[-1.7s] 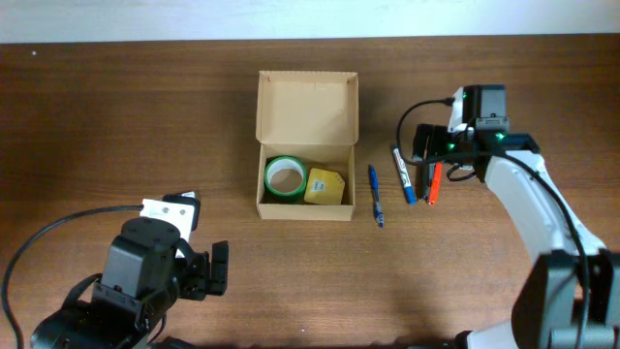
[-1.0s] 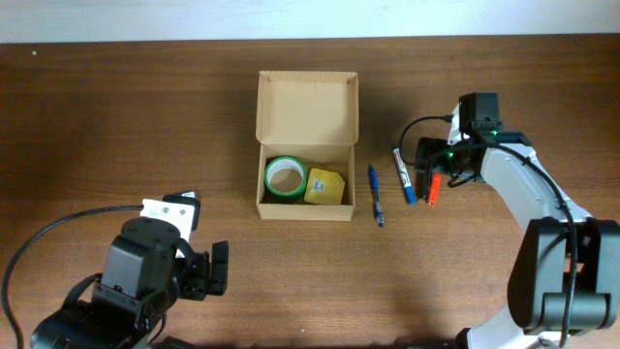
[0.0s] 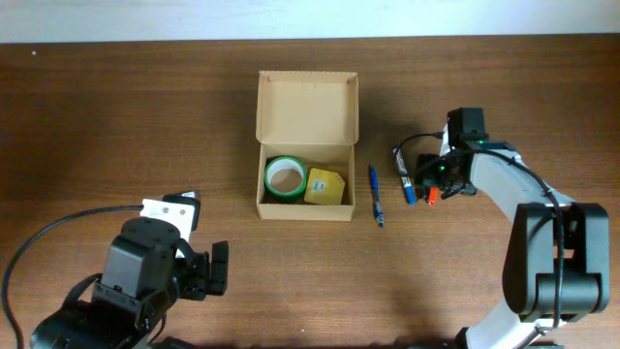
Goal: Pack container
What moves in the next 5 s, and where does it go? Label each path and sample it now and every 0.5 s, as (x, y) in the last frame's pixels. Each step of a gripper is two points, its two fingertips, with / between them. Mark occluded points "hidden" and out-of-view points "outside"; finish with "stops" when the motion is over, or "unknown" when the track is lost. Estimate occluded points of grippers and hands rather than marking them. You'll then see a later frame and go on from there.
orange and black stapler: (431, 182) (432, 183) (433, 178) (435, 155) (387, 158) (330, 176) (312, 191) (310, 199) (311, 204) stops
robot's right gripper: (418, 178)/(450, 183) (418, 180)/(446, 184) (428, 181)/(436, 182) (432, 172)/(440, 173) (376, 138)/(384, 136) (318, 176)/(323, 170) (311, 199)/(313, 192) (312, 202)/(312, 195) (311, 207)/(312, 189) (311, 208)/(313, 187) (304, 144)/(317, 123)

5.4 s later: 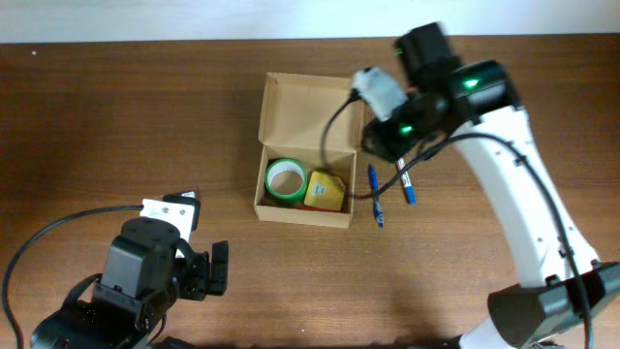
robot's left gripper: (165, 241)/(226, 247) (165, 240)/(226, 247) (166, 233)/(227, 239) (144, 227)/(205, 223) (138, 212)/(193, 201) (160, 210)/(209, 200) (151, 223)/(196, 207) (153, 223)/(197, 208) (157, 217)/(199, 206) (163, 212)/(202, 203) (170, 210)/(198, 204)
robot's right gripper: (363, 148)/(375, 138) (405, 175)/(417, 167) (405, 211)/(425, 197) (396, 216)/(432, 192) stops

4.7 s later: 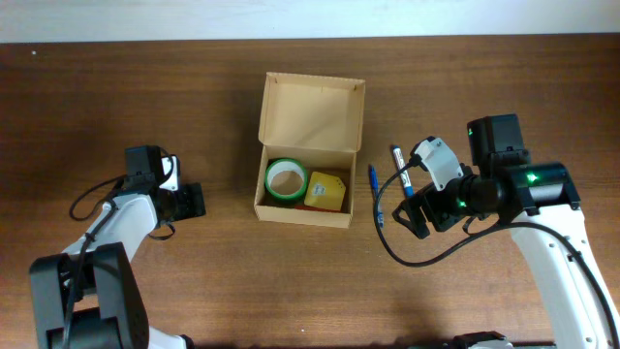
small white and blue staples box: hidden hidden hidden hidden (240, 174) (275, 184) hidden hidden hidden hidden hidden
robot's left gripper: (165, 212)/(201, 204) (172, 209)/(197, 204) (174, 208)/(195, 204) (171, 200)/(192, 196) (224, 154)/(251, 157) (268, 164)/(292, 168) (212, 163)/(261, 162) (165, 178)/(219, 168) (177, 181)/(225, 175) (188, 190)/(233, 186) (184, 189)/(228, 184)

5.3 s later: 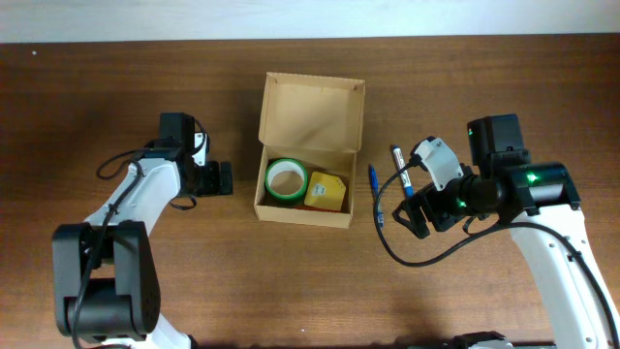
small white and blue staples box: hidden hidden hidden hidden hidden hidden hidden hidden (284, 174) (284, 176) (288, 186)
robot's left gripper: (186, 189)/(229, 185) (189, 186)/(232, 184) (194, 187)/(233, 185) (204, 187)/(227, 185) (204, 191)/(225, 189) (206, 164)/(228, 163) (227, 141)/(252, 143) (275, 157)/(298, 159) (281, 169)/(303, 170) (279, 172)/(301, 174) (274, 172)/(305, 174)

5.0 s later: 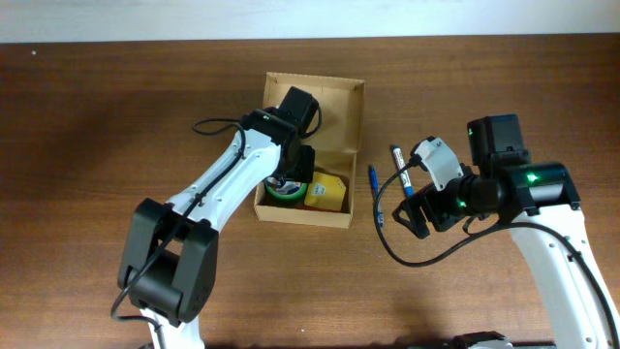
robot's left gripper: (274, 172)/(305, 174) (271, 159)/(304, 160) (219, 158)/(260, 162) (169, 198)/(235, 211) (184, 211)/(245, 237) stops
robot's right gripper: (396, 216)/(432, 192) (396, 216)/(432, 192) (396, 216)/(432, 192) (396, 214)/(432, 189) (395, 217)/(432, 194) (405, 182)/(450, 168) (400, 173)/(433, 166) (398, 175)/(423, 170) (392, 170)/(413, 166) (392, 172)/(413, 167) (399, 173)/(404, 172)

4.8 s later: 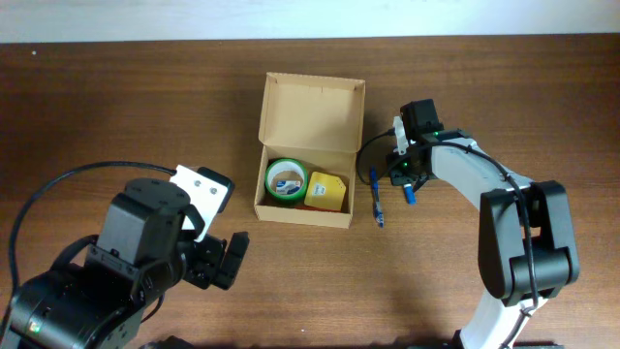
white marker with blue cap: (404, 175) (412, 157) (421, 138) (386, 140) (340, 148) (310, 175) (310, 191) (306, 201) (305, 205) stops
robot's right gripper: (394, 174)/(410, 171) (403, 176)/(404, 176) (417, 136)/(417, 136) (414, 117)/(414, 117) (338, 151)/(338, 151) (307, 179)/(307, 179) (299, 195)/(299, 195) (300, 202)/(301, 195) (301, 206)/(304, 191) (313, 160)/(321, 145) (395, 138)/(404, 133)

